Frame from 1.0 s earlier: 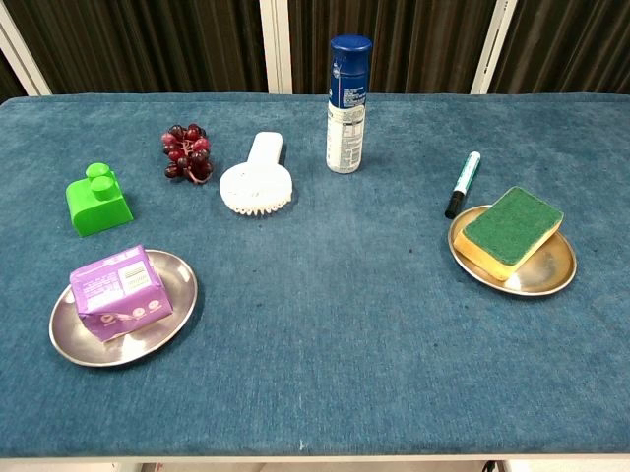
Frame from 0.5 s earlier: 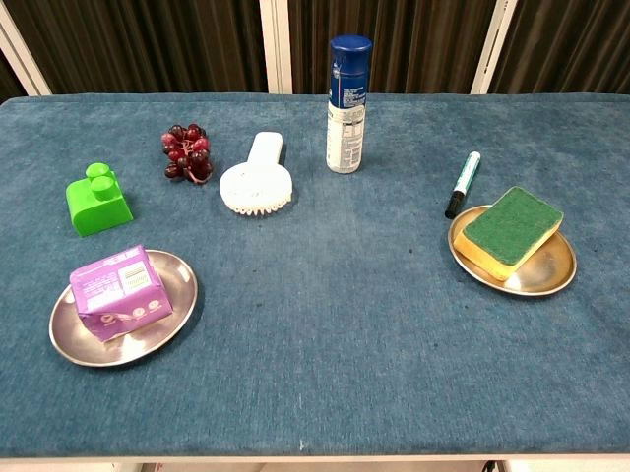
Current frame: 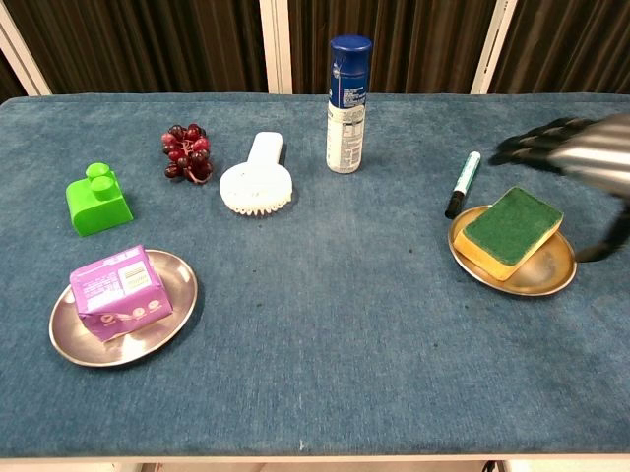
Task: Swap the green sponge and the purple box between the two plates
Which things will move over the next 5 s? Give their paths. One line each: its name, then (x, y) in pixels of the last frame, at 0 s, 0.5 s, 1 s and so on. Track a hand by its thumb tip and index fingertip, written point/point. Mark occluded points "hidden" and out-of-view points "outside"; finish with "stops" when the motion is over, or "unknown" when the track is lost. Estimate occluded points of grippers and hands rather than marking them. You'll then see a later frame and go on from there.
green and yellow sponge: (509, 233) (517, 237) (458, 204) (323, 230) (311, 231) stops
purple box: (121, 293) (121, 293) (121, 293) (121, 293) (121, 293) (121, 293) (121, 293) (139, 269) (334, 287) (379, 323) (379, 323)
left robot hand: outside outside outside outside outside (77, 339)/(118, 206) (118, 341)/(152, 222) (157, 300)/(164, 236) (346, 330)/(357, 246) (423, 377)/(453, 234) (373, 242)/(370, 129)
right robot hand: (577, 258)/(490, 161) (545, 257)/(500, 206) (481, 225)/(446, 171) (346, 252)/(307, 187) (356, 259)/(289, 154) outside outside outside outside outside outside

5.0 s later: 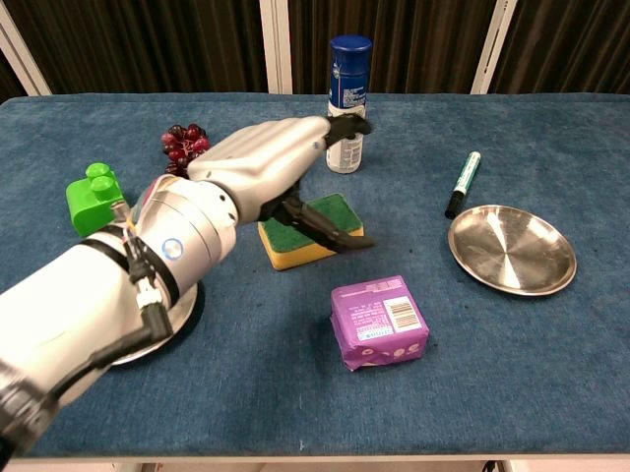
green and yellow sponge: (311, 231) (311, 231) (310, 230) (292, 219) (214, 216) (132, 277) (135, 283) stops
purple box: (379, 323) (379, 323) (379, 323) (379, 323) (379, 323) (379, 323) (379, 323) (379, 323) (380, 309) (485, 192) (518, 233)
white handheld fan: (258, 177) (259, 170) (273, 147) (320, 160) (318, 168) stops
left robot hand: (373, 242)/(370, 129) (335, 257)/(336, 161) (322, 265)/(327, 181) (300, 238)/(305, 185) (216, 240)/(234, 173) (129, 314)/(169, 217) outside outside outside outside outside
right robot hand: outside outside outside outside outside outside (624, 336)/(521, 184) (422, 376)/(327, 250) (381, 346)/(340, 273) (481, 226)/(453, 155) (535, 265)/(490, 187)

